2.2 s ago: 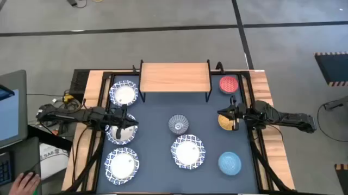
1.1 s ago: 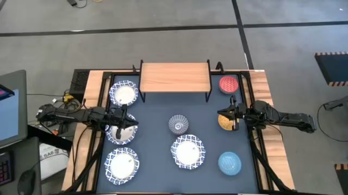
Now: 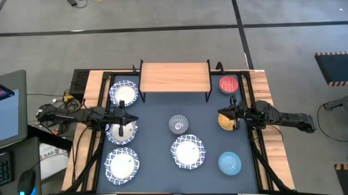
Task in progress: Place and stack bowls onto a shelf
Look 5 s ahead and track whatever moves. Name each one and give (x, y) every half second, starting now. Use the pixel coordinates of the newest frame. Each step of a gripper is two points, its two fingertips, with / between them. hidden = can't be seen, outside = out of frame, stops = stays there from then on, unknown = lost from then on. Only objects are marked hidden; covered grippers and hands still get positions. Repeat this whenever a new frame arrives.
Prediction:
blue patterned white plate: (124, 94) (124, 94) (124, 93) (125, 93) (129, 91) (130, 81) (145, 79) (158, 79) (155, 73) stops
robot's left gripper: (139, 118)/(139, 118) (131, 103)/(132, 105) (132, 97)/(136, 101) (132, 100)/(133, 102) (139, 101)/(139, 101) (137, 93)/(137, 93) (157, 95)/(157, 95) (161, 91)/(161, 91) (156, 83)/(156, 83) (160, 81)/(161, 85) (152, 89)/(154, 96)
robot's right gripper: (218, 111)/(218, 110) (218, 103)/(218, 102) (214, 104)/(214, 102) (209, 98)/(211, 94) (192, 91)/(193, 89) (181, 85)/(185, 80) (214, 70)/(220, 66) (214, 77)/(218, 75) (211, 74)/(216, 72) (207, 75)/(212, 71) (186, 94)/(189, 88)

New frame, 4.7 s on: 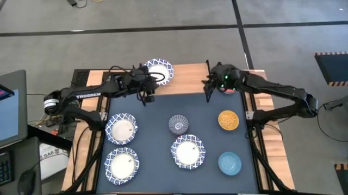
blue patterned white plate: (188, 152) (188, 152) (188, 152) (187, 153) (185, 156) (185, 156) (185, 156) (185, 155) (183, 145) (180, 135) (177, 121)
robot's left gripper: (158, 79)/(160, 85) (147, 102)/(148, 109) (145, 121)/(146, 127) (162, 124)/(162, 130) (167, 121)/(168, 128) (165, 112)/(166, 118) (160, 121)/(162, 127) (162, 127)/(164, 133) (169, 129)/(171, 135) (172, 119)/(174, 125) (172, 113)/(173, 117)
robot's right gripper: (201, 82)/(206, 77) (176, 104)/(179, 98) (180, 125)/(181, 119) (194, 137)/(195, 131) (193, 139)/(194, 134) (190, 132)/(192, 125) (191, 144)/(192, 137) (191, 145)/(192, 139) (190, 138)/(190, 138) (190, 124)/(190, 123) (188, 122)/(188, 121)

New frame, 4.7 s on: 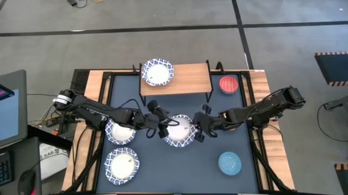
blue patterned white plate: (158, 73) (158, 73) (158, 73) (158, 73) (160, 75) (163, 76) (165, 79) (166, 82) (164, 80) (161, 76) (160, 75)
blue patterned white plate: (179, 131) (177, 114) (169, 88) (158, 65) (157, 68) (163, 72) (165, 77) (166, 80) (164, 79) (161, 76) (160, 74)
robot's left gripper: (170, 113)/(173, 119) (171, 110)/(171, 110) (164, 77)/(164, 77) (145, 54)/(145, 54) (148, 59)/(152, 60) (149, 56)/(154, 60) (157, 69)/(161, 74) (157, 59)/(160, 64) (163, 76)/(166, 81) (155, 69)/(158, 74) (153, 99)/(155, 105)
robot's right gripper: (190, 123)/(190, 122) (187, 122)/(188, 119) (193, 121)/(196, 112) (193, 119)/(196, 111) (193, 119)/(197, 111) (193, 116)/(197, 108) (193, 116)/(197, 108) (192, 115)/(197, 107) (192, 117)/(196, 109) (191, 117)/(195, 109) (170, 134)/(171, 126)

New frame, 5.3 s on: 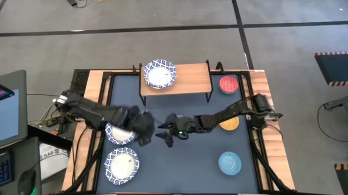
blue patterned white plate: (121, 129) (121, 129) (121, 129) (121, 129) (124, 128) (139, 136) (142, 140) (143, 119) (146, 90) (154, 70) (160, 72)
robot's left gripper: (146, 124)/(148, 130) (128, 134)/(131, 139) (127, 134)/(130, 140) (127, 135)/(131, 140) (127, 136)/(130, 141) (135, 127)/(139, 132) (135, 129)/(138, 133) (134, 117)/(134, 117) (131, 84)/(131, 84) (141, 64)/(141, 64) (146, 64)/(149, 65)
robot's right gripper: (155, 136)/(157, 128) (136, 134)/(139, 129) (133, 127)/(137, 123) (136, 129)/(137, 128) (139, 126)/(139, 126) (152, 128)/(152, 128) (156, 134)/(156, 134) (163, 132)/(163, 127) (181, 122)/(183, 117) (189, 123)/(192, 119) (194, 124)/(197, 120)

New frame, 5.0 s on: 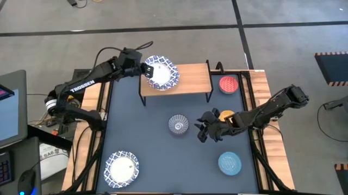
blue patterned white plate: (163, 76) (164, 77) (163, 77) (160, 77) (157, 77) stops
blue patterned white plate: (163, 75) (164, 76) (163, 76) (160, 76) (157, 76) stops
blue patterned white plate: (121, 169) (121, 169) (121, 169) (121, 169) (121, 169) (121, 169) (121, 169) (121, 169) (121, 169) (121, 169) (129, 172)
robot's left gripper: (146, 64)/(149, 65) (150, 57)/(154, 60) (158, 68)/(160, 71) (162, 73)/(163, 76) (156, 73)/(158, 75) (145, 86)/(146, 89) (140, 131)/(140, 134) (135, 154)/(135, 157) (131, 159)/(131, 162) (132, 166)/(132, 167) (139, 166)/(139, 166)
robot's right gripper: (194, 124)/(197, 120) (195, 124)/(198, 120) (195, 124)/(197, 119) (194, 121)/(197, 117) (192, 120)/(195, 116) (180, 129)/(182, 125) (160, 144)/(161, 139) (149, 152)/(149, 146) (139, 163)/(140, 157) (141, 163)/(142, 157) (142, 166)/(143, 160)

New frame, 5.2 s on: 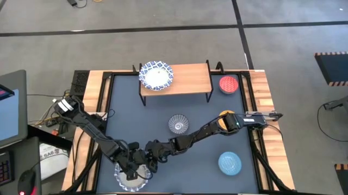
blue patterned white plate: (156, 77) (156, 77) (156, 77) (156, 77) (156, 77) (156, 77) (156, 77) (158, 77) (164, 76) (167, 75) (167, 75)
blue patterned white plate: (156, 76) (156, 76) (156, 76) (156, 76) (156, 76) (156, 76) (156, 76) (158, 76) (164, 75) (167, 75) (167, 75)
blue patterned white plate: (156, 75) (156, 75) (156, 75) (156, 75) (156, 75) (156, 75) (156, 75) (158, 75) (163, 74) (167, 74) (167, 74)
blue patterned white plate: (132, 174) (134, 175) (134, 172) (136, 163) (139, 156) (144, 136) (142, 96) (140, 70) (153, 70) (162, 71) (164, 71)
robot's left gripper: (142, 165)/(142, 165) (142, 164)/(142, 164) (139, 156)/(139, 156) (137, 145)/(138, 149) (129, 142)/(131, 147) (132, 131)/(132, 131) (126, 90)/(126, 90) (131, 69)/(131, 69) (146, 70)/(149, 70) (150, 56)/(155, 59) (161, 68)/(164, 72)
robot's right gripper: (143, 164)/(144, 158) (144, 164)/(146, 158) (145, 160)/(145, 160) (148, 151)/(148, 151) (151, 149)/(151, 149) (163, 141)/(164, 136) (179, 129)/(181, 122) (181, 127)/(183, 123) (190, 129)/(193, 125) (197, 128)/(200, 125) (204, 119)/(207, 116)

